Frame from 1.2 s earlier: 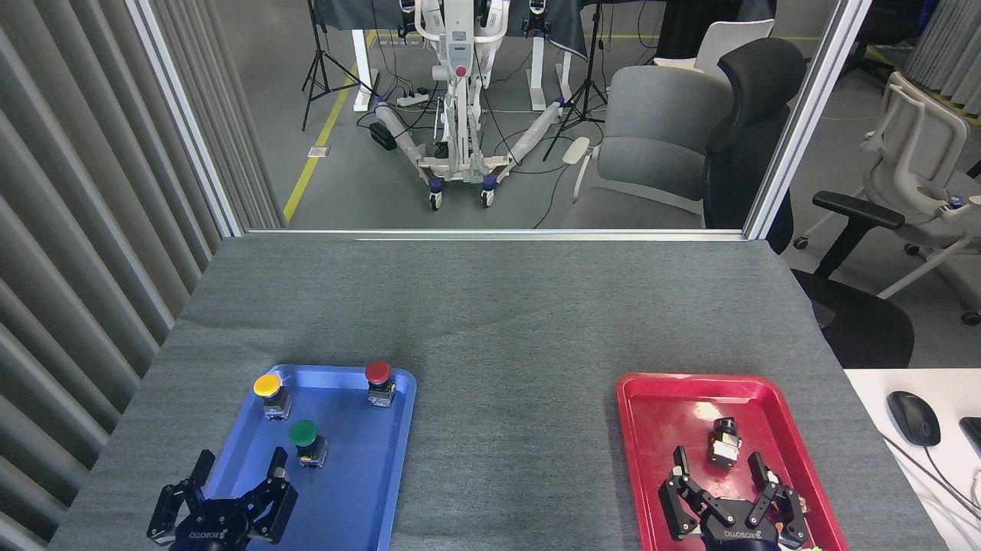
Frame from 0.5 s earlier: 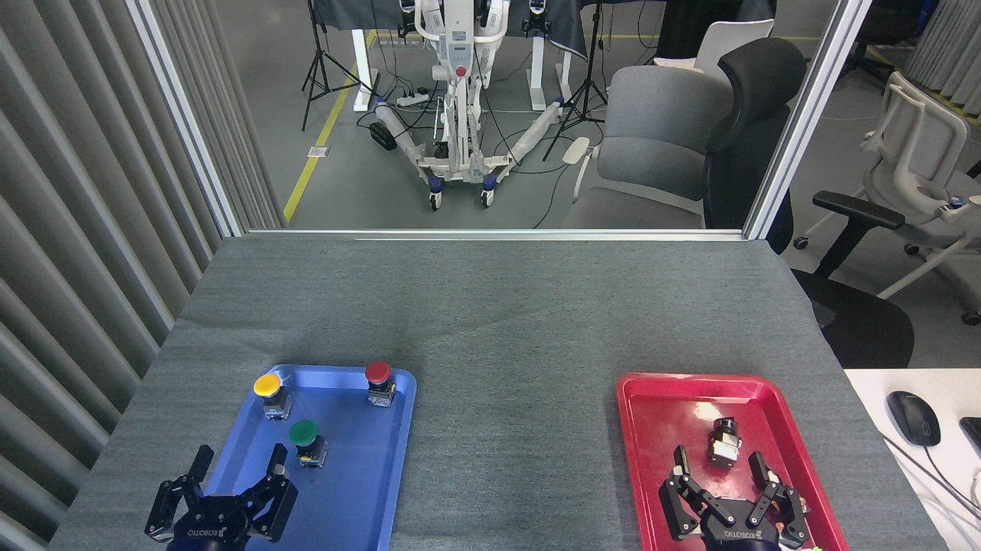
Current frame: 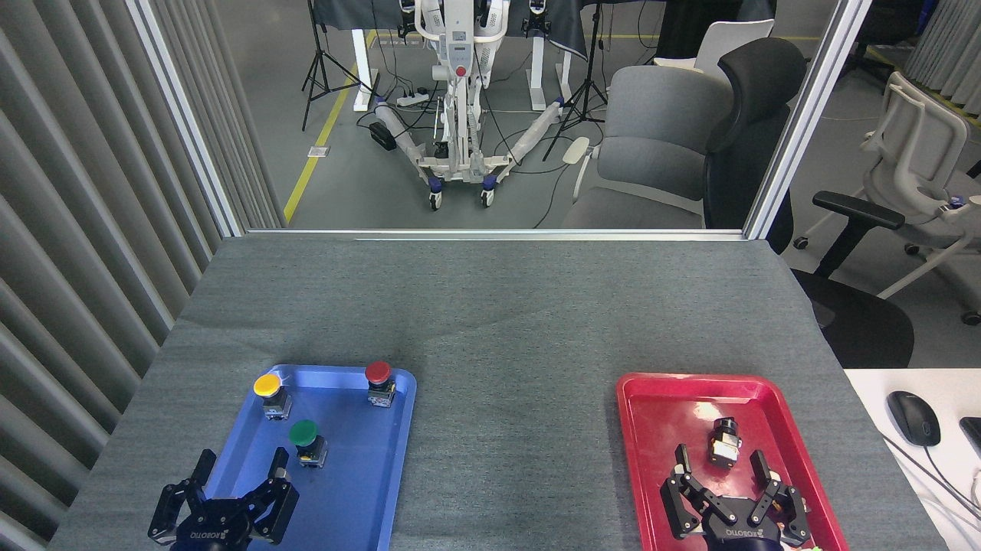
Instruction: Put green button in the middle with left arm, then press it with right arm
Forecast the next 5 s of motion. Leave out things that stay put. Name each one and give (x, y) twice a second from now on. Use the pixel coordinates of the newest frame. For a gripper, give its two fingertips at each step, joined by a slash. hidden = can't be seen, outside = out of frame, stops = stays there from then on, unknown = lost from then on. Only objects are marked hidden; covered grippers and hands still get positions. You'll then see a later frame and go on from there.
green push button: (308, 442) (308, 442) (308, 442) (308, 442) (308, 442) (308, 442) (308, 442) (318, 444) (412, 417) (476, 430) (514, 448)
robot's left gripper: (210, 446)/(277, 443) (212, 449)/(278, 445) (213, 450)/(279, 447) (237, 451)/(301, 454) (294, 465)/(353, 472) (287, 457)/(346, 458) (288, 443)/(342, 442) (319, 435)/(319, 435) (396, 391)/(396, 391) (525, 432)/(525, 432) (491, 424)/(536, 460)

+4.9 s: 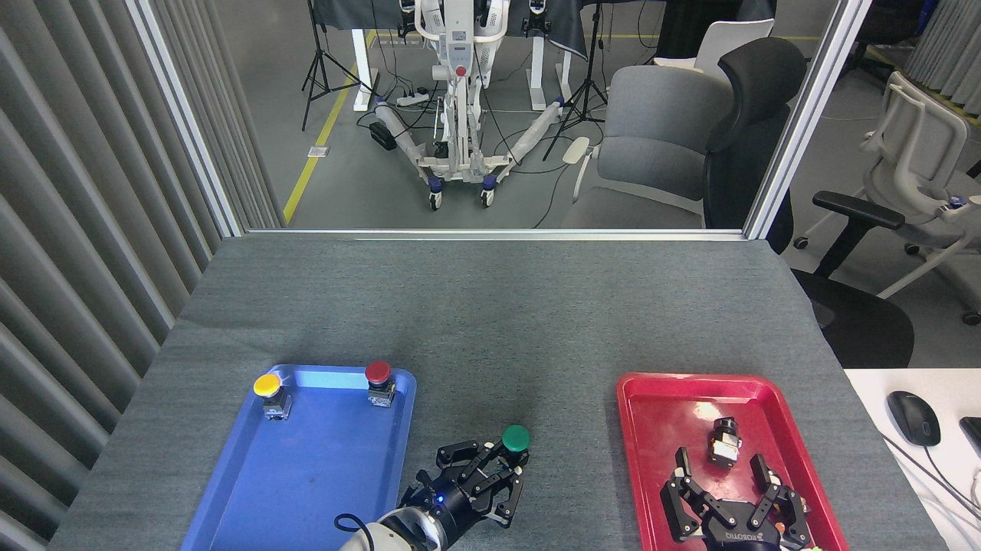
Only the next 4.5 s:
robot's left gripper: (491, 428)/(536, 464) (487, 408)/(536, 444) (292, 431)/(361, 439) (226, 455)/(297, 456) (201, 460)/(270, 456) stops
robot's right gripper: (752, 454)/(682, 450) (722, 451)/(653, 449) (659, 427)/(593, 428) (572, 402)/(541, 404) (506, 418)/(506, 418) (503, 441)/(503, 441) (539, 404)/(496, 410) (630, 404)/(567, 402) (711, 440)/(644, 435) (719, 449)/(651, 450)

